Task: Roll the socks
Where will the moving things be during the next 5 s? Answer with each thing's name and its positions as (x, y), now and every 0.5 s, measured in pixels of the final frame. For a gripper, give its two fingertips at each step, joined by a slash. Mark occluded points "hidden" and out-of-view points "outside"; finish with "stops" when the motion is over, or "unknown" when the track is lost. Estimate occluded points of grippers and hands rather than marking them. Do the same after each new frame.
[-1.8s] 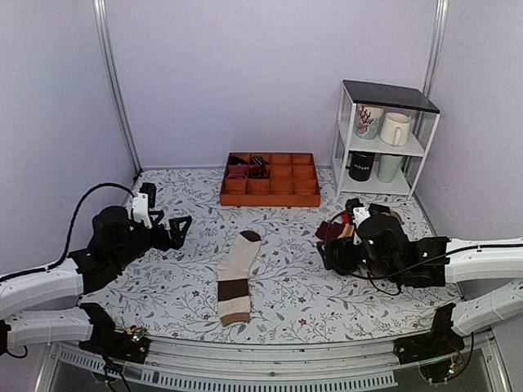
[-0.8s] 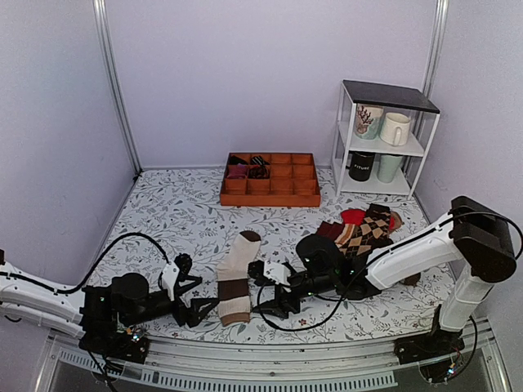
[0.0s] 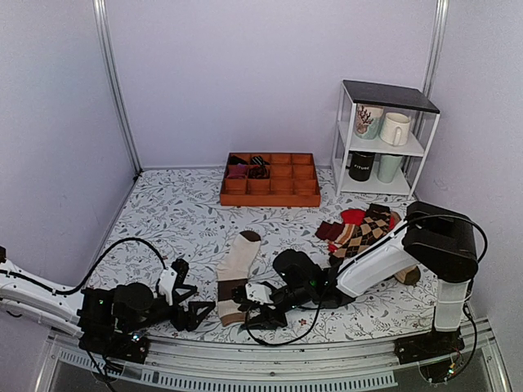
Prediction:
cream and brown striped sock: (236, 277) (237, 276) (239, 274) (241, 272) (242, 271) (242, 271) (244, 271) stops
robot's left gripper: (197, 290)/(215, 305) (196, 292)/(215, 307) (197, 292)/(214, 306) (211, 298)/(225, 317) (230, 303)/(245, 326) (231, 299)/(242, 315) (239, 310)/(240, 311) (240, 308)/(241, 309) stops
robot's right gripper: (242, 328)/(239, 312) (239, 327)/(238, 316) (238, 318)/(238, 317) (249, 308)/(250, 308) (250, 309)/(250, 308) (251, 310)/(251, 310) (251, 310)/(252, 310) (253, 310)/(255, 308) (259, 322)/(258, 310) (256, 317)/(255, 305) (257, 310)/(257, 297)

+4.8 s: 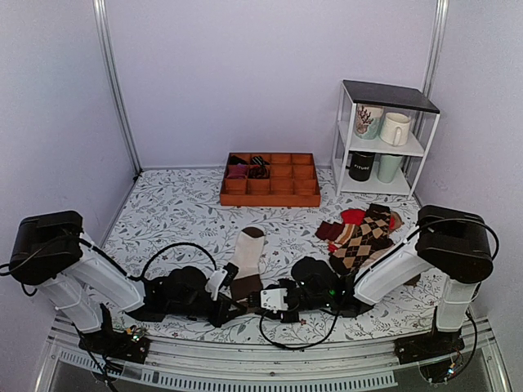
robot's left gripper: (243, 311)/(243, 311) (243, 312)/(243, 312) (243, 312)/(243, 312) (243, 312)/(243, 312) (242, 312)/(242, 312) (215, 301)/(226, 310) (223, 303)/(232, 318) (242, 306)/(248, 324) (246, 304)/(253, 322) (247, 308)/(252, 319) (250, 313)/(251, 314)
robot's right gripper: (256, 312)/(255, 298) (258, 313)/(257, 299) (257, 311)/(256, 296) (252, 309)/(252, 301) (251, 309)/(251, 305) (249, 304)/(249, 303) (253, 309)/(253, 309) (256, 312)/(257, 312) stops

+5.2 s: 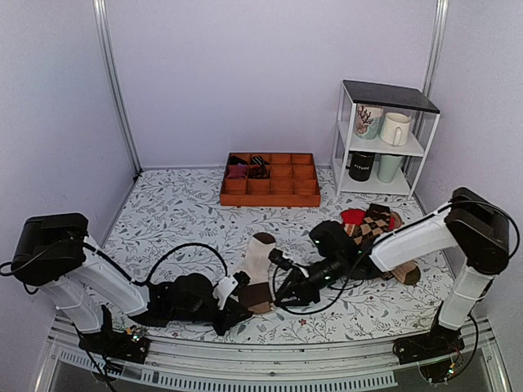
robot's left gripper: (249, 315)/(249, 315) (254, 323)/(254, 324) (254, 324)/(254, 324) (254, 324)/(254, 324) (254, 324)/(254, 324) (244, 312)/(253, 321) (220, 291)/(236, 319) (246, 302)/(252, 326) (252, 309)/(256, 322) (245, 310)/(249, 326) (249, 311)/(252, 319)
robot's right gripper: (275, 304)/(275, 297) (263, 309)/(260, 295) (271, 327)/(267, 314) (272, 322)/(268, 306) (270, 324)/(267, 311) (266, 318)/(266, 316) stops

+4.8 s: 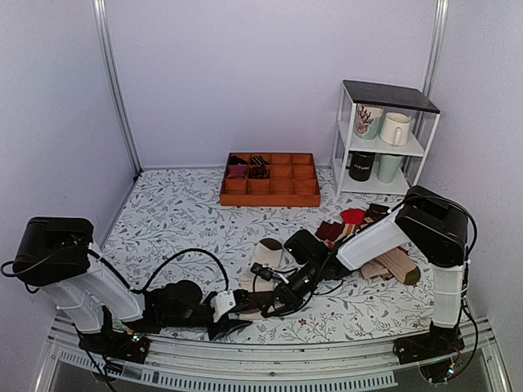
robot's left gripper: (247, 308)/(251, 322) (252, 316)/(252, 317) (254, 320)/(254, 321) (253, 322)/(253, 322) (253, 322)/(253, 322) (252, 322)/(253, 322) (245, 304)/(255, 315) (219, 285)/(229, 304) (247, 297)/(251, 318) (252, 309)/(254, 320) (251, 304)/(256, 323)
robot's right gripper: (266, 316)/(266, 316) (266, 317)/(266, 316) (283, 315)/(284, 303) (271, 325)/(266, 307) (268, 323)/(265, 308) (266, 318)/(264, 307) (262, 316)/(261, 312) (264, 313)/(264, 312) stops

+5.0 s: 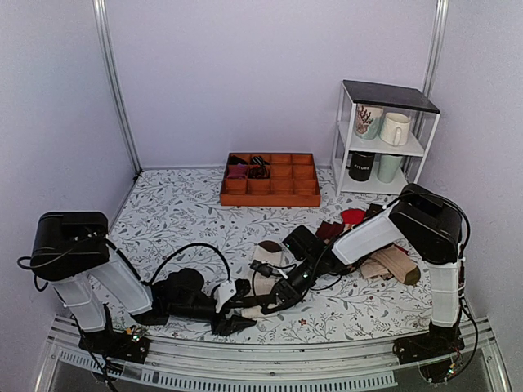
robot's left gripper: (251, 304)/(256, 323) (253, 311)/(254, 316) (254, 314)/(254, 314) (252, 316)/(253, 316) (252, 316)/(252, 317) (247, 313)/(248, 315) (235, 287)/(238, 297) (242, 296)/(247, 315) (247, 297)/(252, 313) (250, 307)/(252, 311) (245, 311)/(246, 312)
robot's right gripper: (266, 314)/(266, 313) (266, 314)/(266, 314) (276, 307)/(278, 300) (272, 324)/(270, 303) (266, 318)/(264, 302) (260, 312)/(260, 308) (261, 308)/(260, 306) (261, 309)/(261, 307) (261, 309)/(261, 308) (262, 311)/(262, 309) (270, 313)/(270, 303)

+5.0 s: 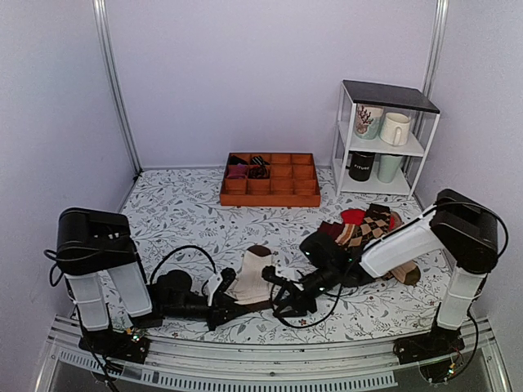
cream and brown striped sock: (254, 280) (252, 283) (252, 283) (252, 283) (252, 283) (252, 283) (252, 283) (252, 284) (256, 287) (260, 290) (261, 292)
robot's left gripper: (245, 310)/(246, 311) (243, 312)/(243, 313) (243, 312)/(243, 313) (243, 312)/(243, 313) (243, 312)/(243, 313) (243, 312)/(244, 313) (243, 312)/(244, 313) (244, 312)/(244, 313) (238, 305)/(242, 313) (222, 256)/(241, 286) (239, 280)/(246, 306)
robot's right gripper: (274, 314)/(274, 303) (267, 303)/(265, 278) (260, 320)/(255, 300) (255, 314)/(253, 297) (261, 309)/(259, 292) (262, 315)/(258, 300) (258, 310)/(256, 298) (259, 309)/(258, 303) (261, 313)/(261, 310) (265, 317)/(265, 315) (266, 319)/(267, 318)

